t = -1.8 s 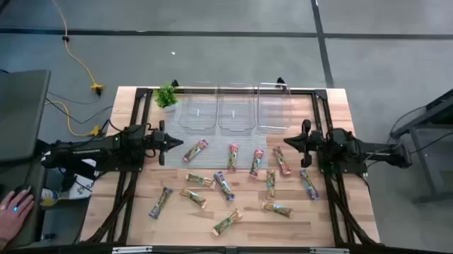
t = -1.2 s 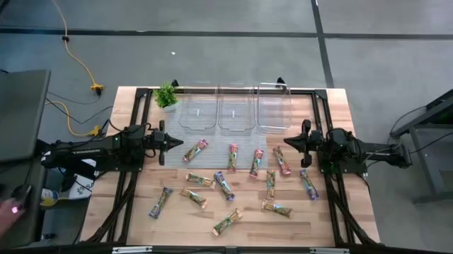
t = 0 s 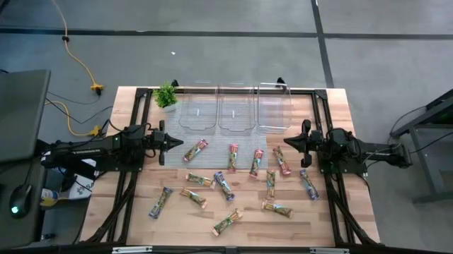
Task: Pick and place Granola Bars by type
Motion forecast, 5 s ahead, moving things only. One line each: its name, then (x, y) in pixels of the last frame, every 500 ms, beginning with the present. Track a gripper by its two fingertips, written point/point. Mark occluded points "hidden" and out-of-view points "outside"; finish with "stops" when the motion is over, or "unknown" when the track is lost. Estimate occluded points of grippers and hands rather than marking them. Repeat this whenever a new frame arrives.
robot's left gripper: (183, 143)/(183, 143) (183, 143)/(183, 143) (183, 140)/(183, 140) (183, 135)/(183, 135) (175, 121)/(175, 121) (172, 123)/(172, 124) (171, 125)/(172, 126) stops
robot's right gripper: (283, 141)/(283, 141) (283, 141)/(283, 141) (284, 141)/(284, 141) (288, 133)/(288, 133) (304, 112)/(304, 112) (292, 125)/(292, 125) (308, 160)/(308, 160) (306, 187)/(306, 187) (306, 185)/(314, 182) stops

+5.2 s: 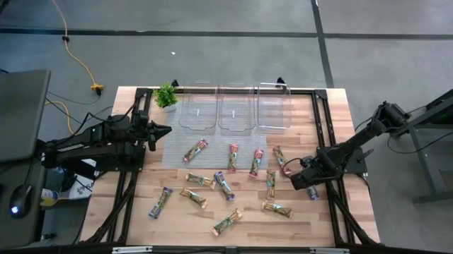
blue granola bar: (309, 184) (308, 186) (293, 177) (281, 161) (281, 118) (280, 86) (280, 97) (279, 111) (276, 114) stops
robot's right gripper: (303, 187)/(311, 185) (303, 188)/(308, 187) (297, 187)/(300, 187) (271, 156)/(273, 155) (278, 88)/(280, 87) (277, 86)/(279, 84) (278, 100)/(280, 99) (274, 114)/(277, 113) (261, 104)/(266, 101) (234, 150)/(238, 146) (223, 189)/(227, 185)

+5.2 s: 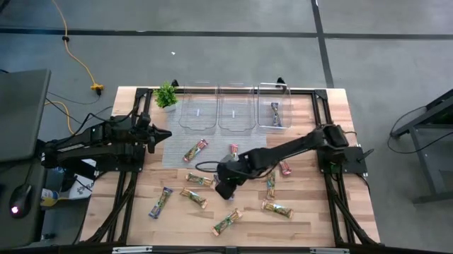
blue granola bar: (224, 186) (224, 186) (224, 186) (224, 186) (224, 187) (224, 187) (221, 182) (236, 146) (264, 110) (272, 105) (267, 111)
robot's right gripper: (225, 187)/(229, 183) (222, 188)/(229, 183) (221, 184)/(227, 180) (218, 192)/(225, 188) (219, 192)/(226, 187) (222, 190)/(225, 188) (220, 186)/(222, 184) (228, 145)/(231, 144) (273, 102)/(276, 101) (274, 101)/(277, 100) (273, 103)/(280, 101)

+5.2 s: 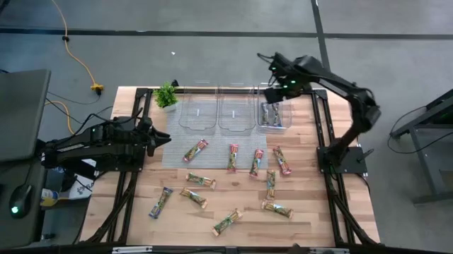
robot's left gripper: (170, 137)/(171, 139) (169, 136)/(170, 139) (166, 152)/(167, 154) (150, 156)/(152, 156) (145, 157)/(149, 160) (149, 190)/(153, 192) (158, 203)/(162, 204) (160, 197)/(169, 201) (158, 200)/(168, 205) stops
robot's right gripper: (279, 101)/(286, 99) (298, 112)/(298, 112) (300, 144)/(300, 144) (296, 149)/(296, 149) stops

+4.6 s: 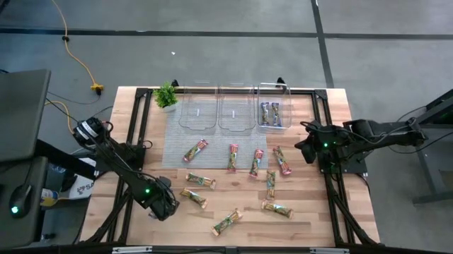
blue granola bar: (161, 202) (161, 205) (161, 205) (161, 205) (161, 205) (161, 205) (177, 177) (225, 117) (258, 105) (268, 112) (272, 113)
robot's left gripper: (157, 201)/(165, 205) (159, 204)/(165, 207) (160, 203)/(163, 204) (161, 201)/(167, 204) (159, 202)/(167, 206) (162, 204)/(165, 205) (184, 184)/(185, 184) (227, 104)/(227, 105) (272, 95)/(273, 96) (270, 106)/(270, 107) (272, 103)/(276, 106)

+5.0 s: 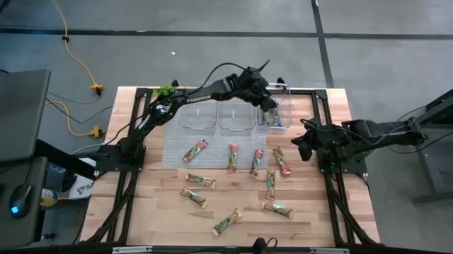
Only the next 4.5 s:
robot's left gripper: (272, 103)/(276, 106) (274, 98)/(278, 101) (242, 85)/(245, 91) (191, 118)/(197, 125) (186, 153)/(191, 158) (190, 146)/(198, 153) (190, 148)/(198, 156) (190, 150)/(197, 157) (191, 153)/(195, 157) (199, 153)/(203, 157)

